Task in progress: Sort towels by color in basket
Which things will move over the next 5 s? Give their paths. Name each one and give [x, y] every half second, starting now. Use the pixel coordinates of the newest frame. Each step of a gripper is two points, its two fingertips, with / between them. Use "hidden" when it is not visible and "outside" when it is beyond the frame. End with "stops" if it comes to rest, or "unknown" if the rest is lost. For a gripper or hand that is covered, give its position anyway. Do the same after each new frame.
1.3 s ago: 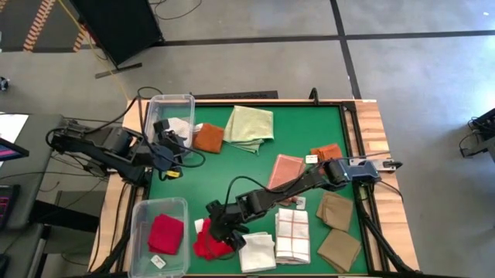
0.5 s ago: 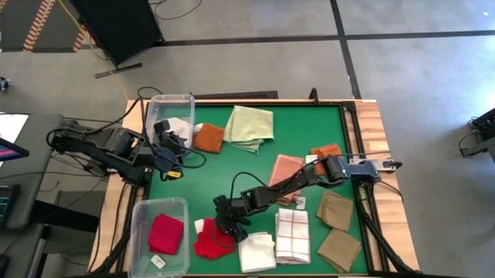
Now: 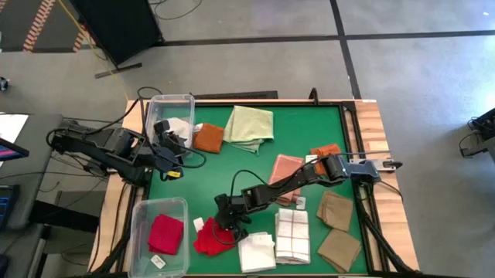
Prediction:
red towel: [214, 237] [206, 241] [197, 246] [189, 250] [172, 231] [165, 226] stops
robot's left gripper: [188, 141]/[191, 152] [188, 141]/[191, 152] [188, 141]/[191, 152] [187, 142]/[191, 152] [187, 142]/[191, 152] [188, 142]/[191, 153] [188, 142]/[191, 153] [188, 144]/[191, 155] [186, 149]/[188, 160] [194, 151]/[196, 162] [212, 149]/[212, 160]
robot's right gripper: [219, 228]/[218, 224] [216, 230]/[215, 228] [208, 240]/[207, 238] [196, 235]/[194, 233] [186, 219]/[184, 217] [176, 214]/[175, 211] [177, 217]/[174, 211] [182, 224]/[175, 209] [193, 227]/[185, 213] [226, 218]/[220, 204] [262, 222]/[258, 207]

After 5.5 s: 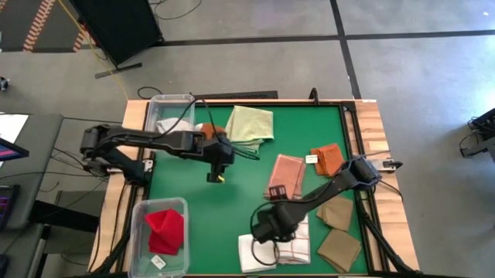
rust orange towel: [208, 138] [208, 138] [208, 139] [208, 139] [208, 140] [208, 142] [204, 148] [197, 162] [186, 185] [168, 205] [156, 220]
robot's left gripper: [230, 155]/[229, 164] [228, 142]/[228, 151] [218, 130]/[221, 138] [214, 138]/[215, 146] [215, 141]/[216, 150] [215, 149]/[215, 149] [214, 154]/[214, 154] [211, 167]/[211, 167] [198, 197]/[198, 197] [173, 224]/[173, 224] [160, 228]/[160, 228]
robot's right gripper: [281, 215]/[279, 201] [294, 207]/[296, 192] [296, 207]/[298, 193] [291, 209]/[292, 194] [289, 205]/[291, 191] [288, 207]/[290, 192] [288, 207]/[290, 192] [288, 206]/[290, 192] [286, 201]/[288, 187] [286, 195]/[287, 181] [291, 186]/[293, 173]

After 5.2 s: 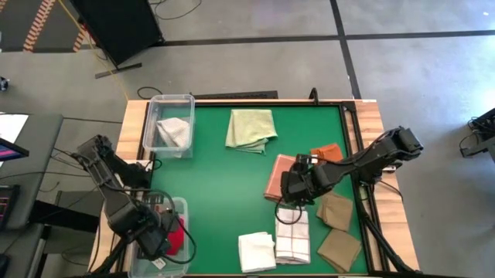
light green towel: [251, 130] [251, 130] [251, 130] [251, 130] [247, 130] [235, 140] [206, 154] [187, 145] [171, 136] [168, 132] [166, 130]
robot's left gripper: [157, 228]/[157, 228] [161, 228]/[161, 230] [171, 226]/[171, 238] [174, 229]/[173, 245] [174, 229]/[173, 244] [174, 229]/[173, 244] [174, 228]/[174, 244] [177, 226]/[177, 241] [178, 225]/[179, 241] [178, 224]/[178, 240] [174, 217]/[176, 232]
robot's right gripper: [289, 183]/[291, 170] [270, 167]/[273, 154] [249, 149]/[252, 138] [246, 146]/[249, 136] [246, 145]/[247, 142] [237, 152]/[237, 151] [210, 155]/[210, 154] [196, 140]/[196, 139] [191, 126]/[191, 125] [180, 122]/[180, 120] [179, 121]/[179, 119]

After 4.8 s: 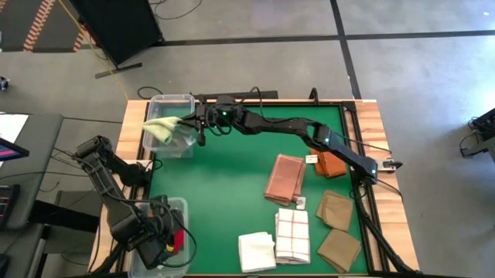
robot's left gripper: [174, 217]/[175, 233] [174, 212]/[176, 227] [175, 207]/[177, 222] [179, 190]/[183, 205] [183, 161]/[188, 174] [167, 132]/[173, 143] [170, 123]/[175, 134] [176, 121]/[181, 130] [178, 123]/[182, 131] [172, 117]/[177, 126] [173, 121]/[177, 131]
robot's right gripper: [178, 122]/[178, 120] [180, 124]/[181, 117] [181, 128]/[182, 117] [194, 129]/[194, 118] [219, 140]/[219, 129] [239, 162]/[238, 151] [260, 175]/[259, 164] [276, 196]/[276, 183] [287, 211]/[287, 196] [290, 197]/[291, 185] [305, 176]/[306, 165]

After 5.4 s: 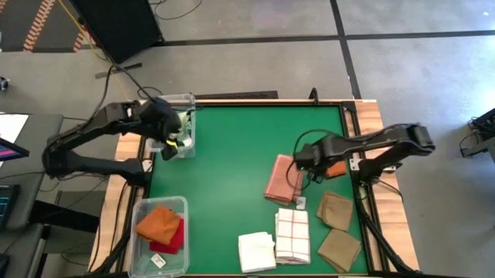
orange towel with white tag: [328, 161] [328, 161] [328, 161] [328, 161] [315, 158] [279, 149] [235, 177] [193, 209] [172, 220] [166, 225] [163, 228]
robot's left gripper: [181, 133]/[184, 144] [200, 152]/[200, 163] [210, 170]/[209, 182] [211, 182]/[208, 194] [203, 193]/[199, 205] [189, 200]/[186, 214] [177, 193]/[176, 207] [171, 184]/[171, 197] [165, 176]/[167, 189] stops
robot's right gripper: [318, 164]/[323, 154] [324, 163]/[331, 156] [318, 167]/[329, 158] [319, 169]/[326, 163] [320, 163]/[322, 162] [285, 154]/[286, 152] [239, 185]/[239, 182] [205, 212]/[204, 209] [192, 220]/[190, 218] [184, 228]/[182, 225] [181, 231]/[179, 228]

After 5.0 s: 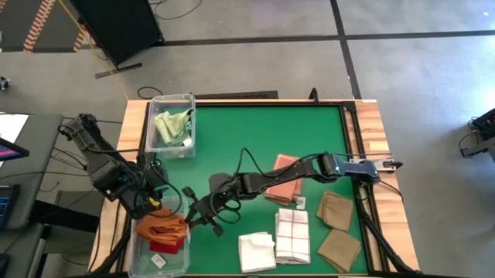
orange towel with white tag: [163, 228] [162, 237] [163, 247] [164, 253] stops
robot's left gripper: [166, 175]/[168, 188] [167, 174]/[169, 187] [166, 174]/[169, 187] [171, 175]/[173, 188] [176, 173]/[178, 186] [184, 175]/[184, 190] stops
robot's right gripper: [181, 231]/[179, 228] [187, 238]/[176, 222] [189, 237]/[178, 222] [208, 222]/[201, 207] [240, 219]/[234, 204] [274, 201]/[272, 187] [286, 193]/[287, 178] [288, 188]/[290, 175] [286, 195]/[288, 182] [284, 190]/[285, 184] [283, 188]/[283, 186]

